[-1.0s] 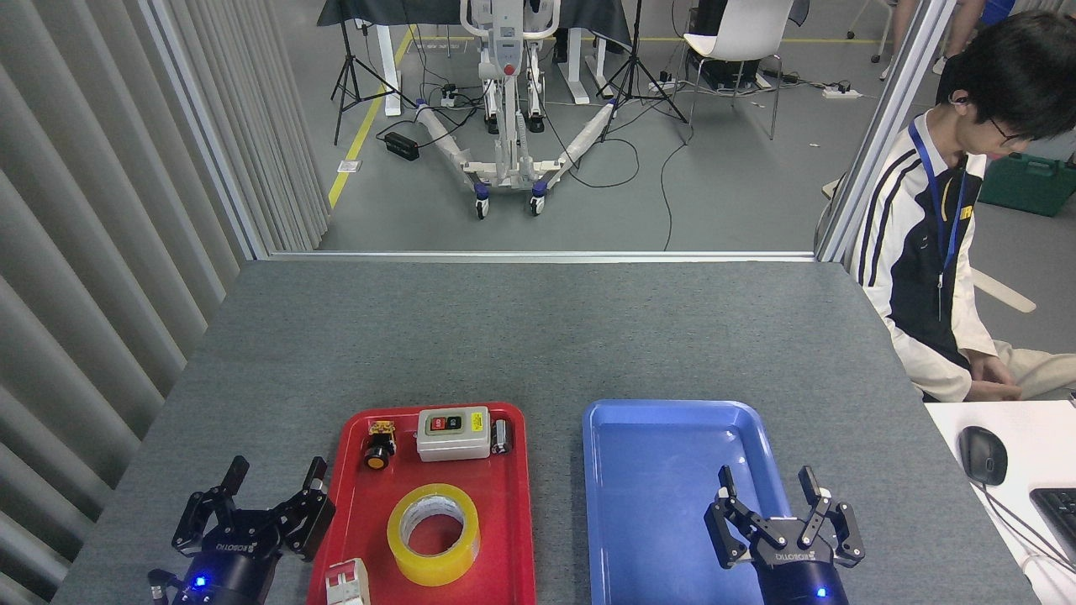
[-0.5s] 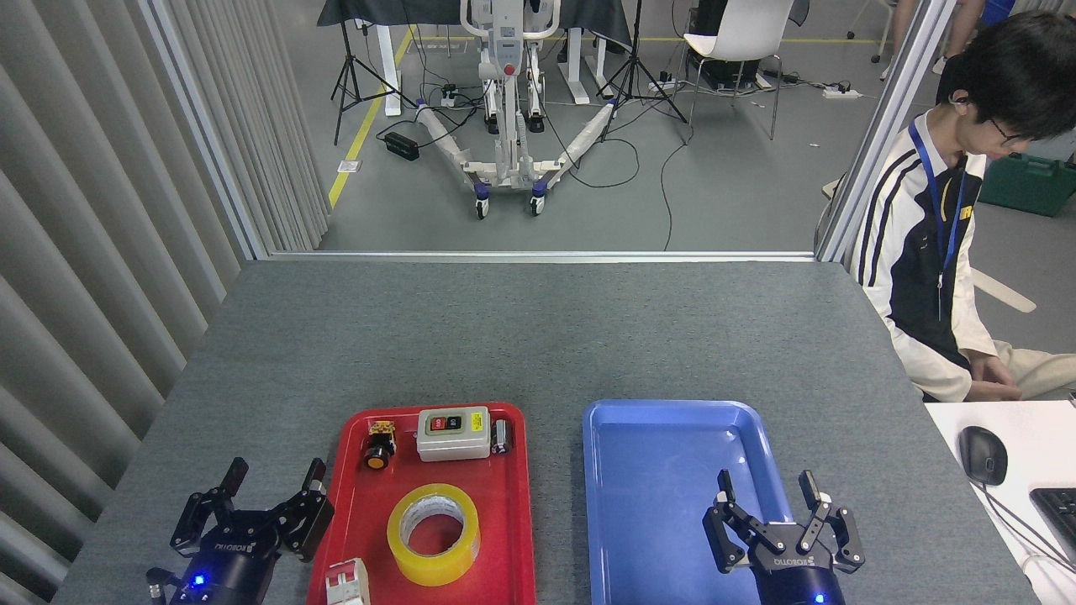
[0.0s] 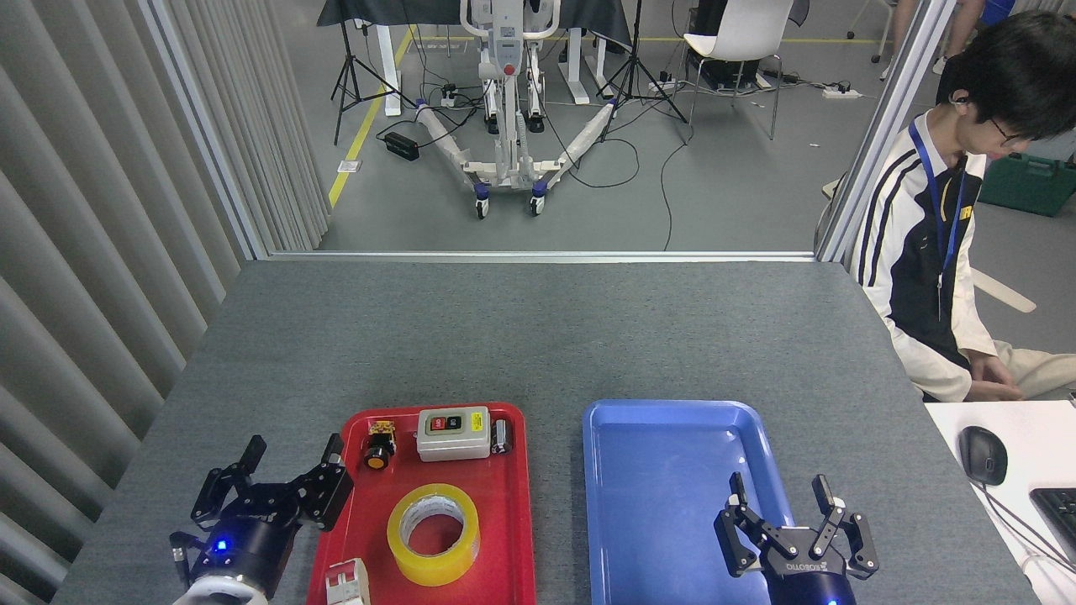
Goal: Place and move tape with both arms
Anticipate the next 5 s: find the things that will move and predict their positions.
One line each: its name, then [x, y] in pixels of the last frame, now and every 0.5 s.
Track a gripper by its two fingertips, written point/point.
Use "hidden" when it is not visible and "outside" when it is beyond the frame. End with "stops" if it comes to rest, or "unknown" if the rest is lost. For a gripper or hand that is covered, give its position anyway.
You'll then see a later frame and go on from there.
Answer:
yellow tape roll: [434, 534] [434, 534] [434, 534] [434, 534] [454, 523] [512, 490] [588, 508] [616, 522] [629, 529] [636, 530] [657, 531]
robot's left gripper: [272, 434]/[342, 434] [369, 426]/[433, 440] [396, 460]/[455, 481] [383, 480]/[441, 503] [395, 522]/[396, 523] [465, 476]/[465, 476] [590, 490]/[590, 490] [600, 494]/[600, 494] [615, 508]/[615, 508] [615, 508]/[627, 524] [592, 469]/[621, 513]
robot's right gripper: [812, 477]/[736, 476] [817, 475]/[739, 474] [815, 476]/[737, 476] [813, 477]/[735, 477] [811, 480]/[734, 482] [808, 482]/[731, 485] [708, 494]/[650, 542] [681, 540]/outside [631, 554]/[611, 581] [623, 568]/[617, 577] [631, 565]/[626, 572]

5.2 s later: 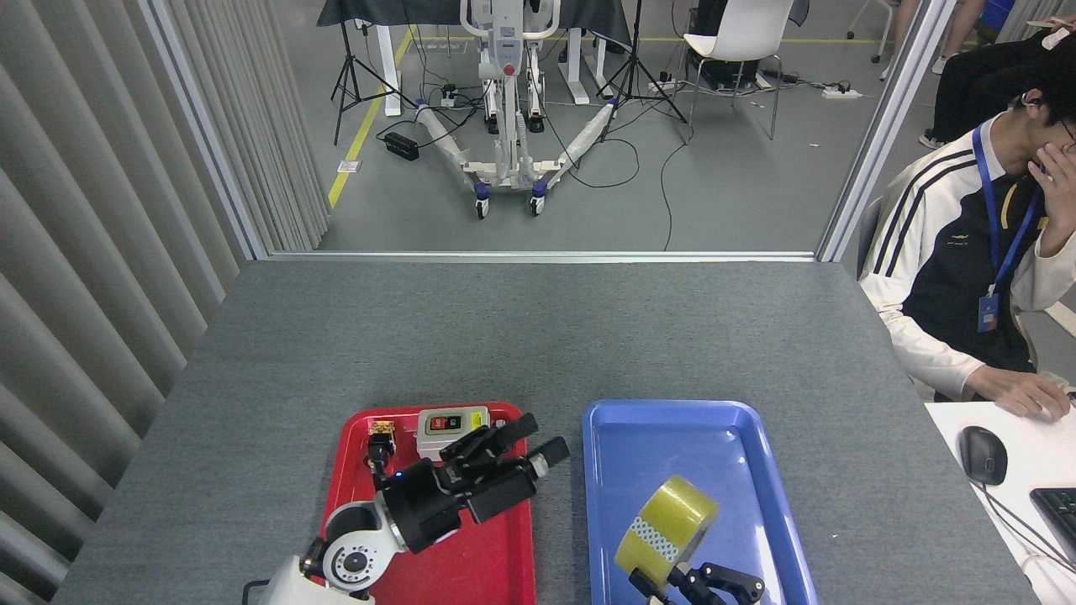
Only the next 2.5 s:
yellow tape roll: [666, 531] [735, 499] [760, 481] [753, 505] [727, 503] [711, 499]
robot's left gripper: [544, 424]/[570, 450] [363, 398]/[392, 396] [303, 442]/[377, 449] [304, 461]/[376, 465] [300, 456]/[372, 462] [288, 446]/[362, 451]
robot's right gripper: [639, 562]/[635, 567] [708, 519]/[708, 519] [726, 498]/[726, 498] [721, 526]/[721, 526] [723, 513]/[684, 536] [739, 484]/[679, 510]

